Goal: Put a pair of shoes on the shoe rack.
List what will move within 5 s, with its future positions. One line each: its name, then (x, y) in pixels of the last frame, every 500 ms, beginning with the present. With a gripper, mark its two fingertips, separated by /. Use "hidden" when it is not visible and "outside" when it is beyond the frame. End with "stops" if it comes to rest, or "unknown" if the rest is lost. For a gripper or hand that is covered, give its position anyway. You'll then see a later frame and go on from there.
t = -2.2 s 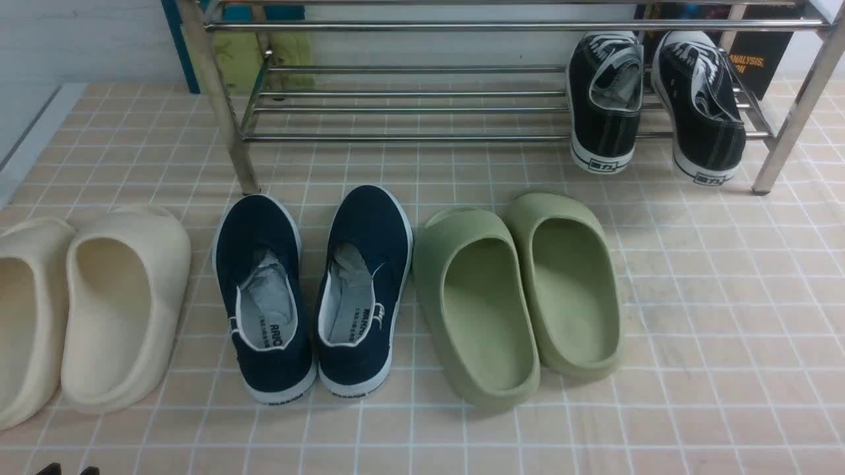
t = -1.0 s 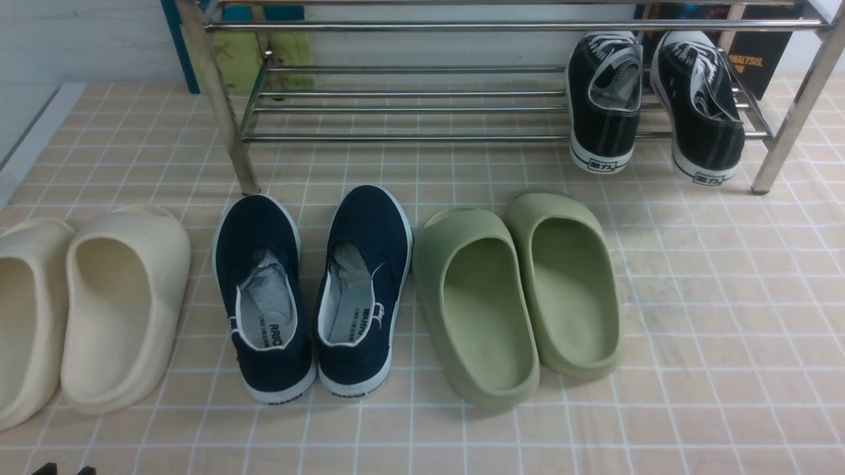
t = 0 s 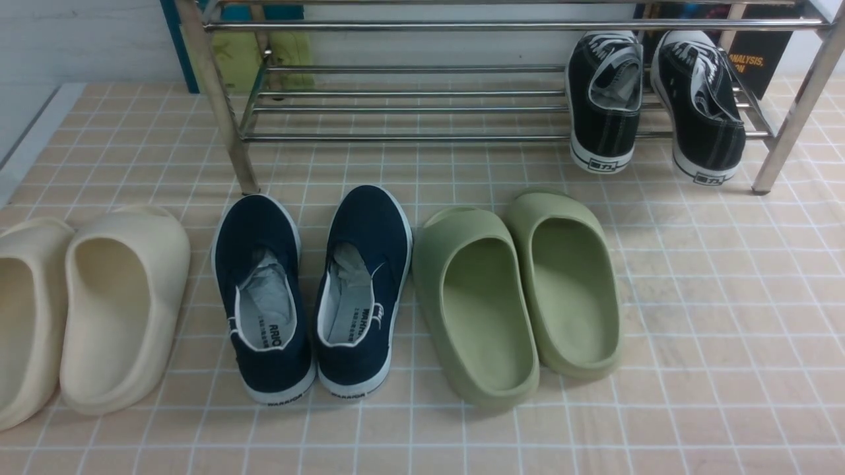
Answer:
navy canvas shoe: (264, 298) (264, 298) (264, 298) (264, 298) (266, 247) (299, 136) (325, 91) stops
robot's left gripper: outside (38, 208)/(38, 208) (191, 341)/(206, 338) (248, 314)/(285, 315) (235, 229)/(239, 229) (318, 123)/(322, 123) (327, 78)/(355, 79) (255, 27)/(300, 38) outside (310, 280)/(342, 283) (331, 309)/(362, 309)

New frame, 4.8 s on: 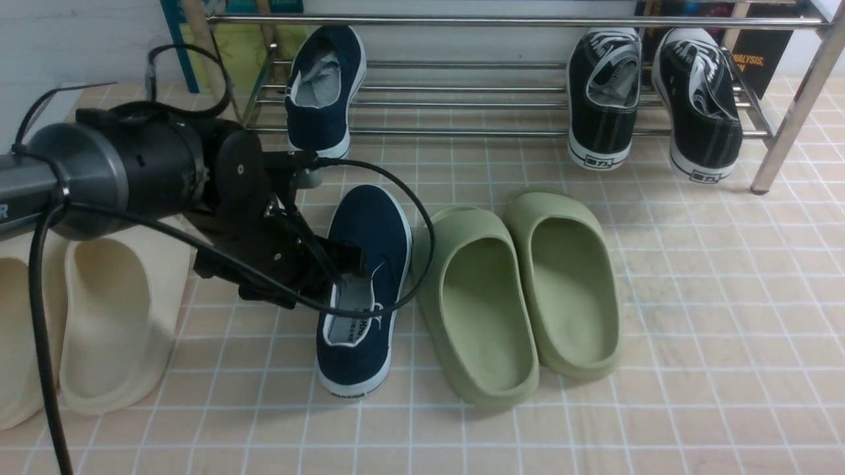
navy canvas shoe: (360, 290) (360, 290) (358, 288) (396, 165) (415, 78) (416, 92) stops
robot's left gripper: (327, 306)/(359, 307) (332, 300)/(368, 305) (352, 317)/(356, 317) (401, 170)/(404, 170) (436, 91)/(438, 91) (418, 70)/(453, 65) (402, 68)/(414, 67) (350, 55)/(350, 55) (182, 140)/(184, 141) (152, 241)/(155, 242) outside

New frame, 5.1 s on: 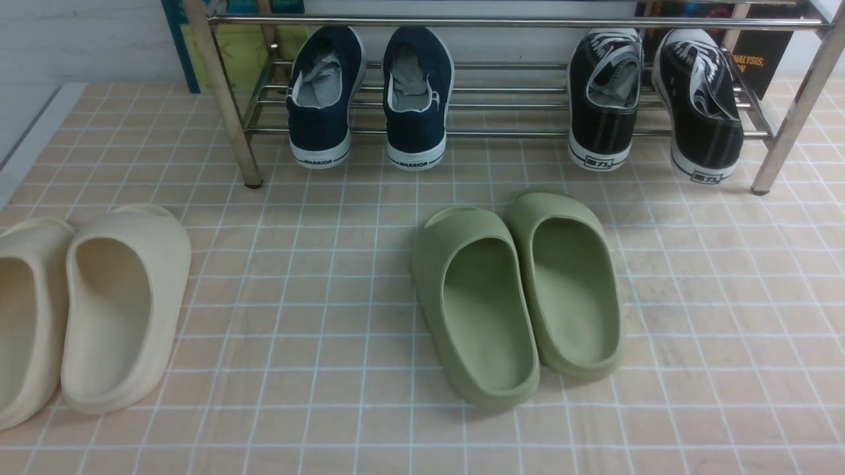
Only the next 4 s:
robot's left gripper: outside outside (108, 436)/(116, 439) (114, 456)/(123, 460) (38, 439)/(50, 441) outside stops

